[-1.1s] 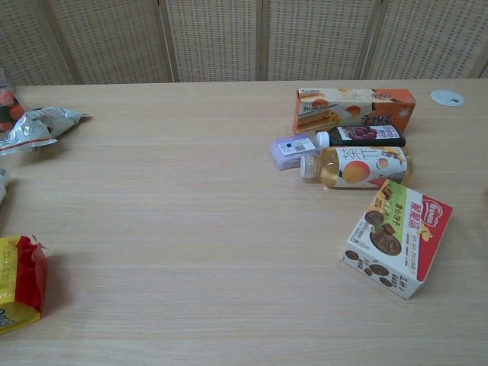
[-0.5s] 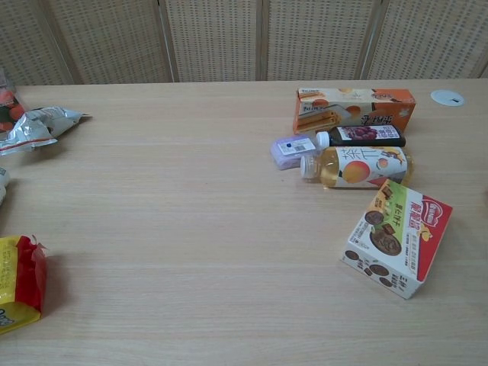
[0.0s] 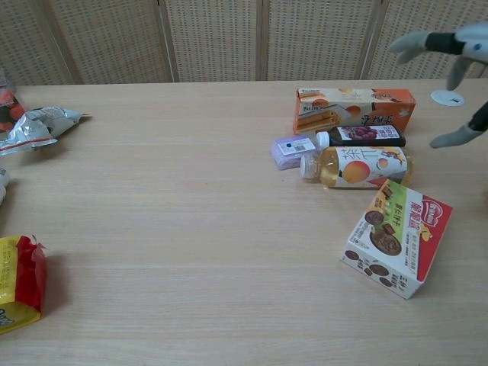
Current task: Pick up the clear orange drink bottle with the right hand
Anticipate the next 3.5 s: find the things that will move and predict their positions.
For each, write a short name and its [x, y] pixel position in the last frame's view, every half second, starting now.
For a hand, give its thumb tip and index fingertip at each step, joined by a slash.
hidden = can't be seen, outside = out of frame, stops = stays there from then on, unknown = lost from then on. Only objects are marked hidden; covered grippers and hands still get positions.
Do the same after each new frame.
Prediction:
clear orange drink bottle: [359, 167] [359, 167] [359, 167] [359, 167] [359, 167] [366, 177] [376, 178] [376, 145]
red, white and green cookie box: [397, 238] [397, 238] [397, 238] [397, 238] [397, 238] [397, 240] [402, 254] [402, 254]
five-fingered robot hand: [432, 144]/[390, 49] [374, 160]/[335, 82] [360, 170]/[325, 99] [359, 180]/[328, 113] [361, 191]/[333, 126] [352, 194]/[329, 148] [352, 189]/[341, 154] [352, 153]/[342, 113]

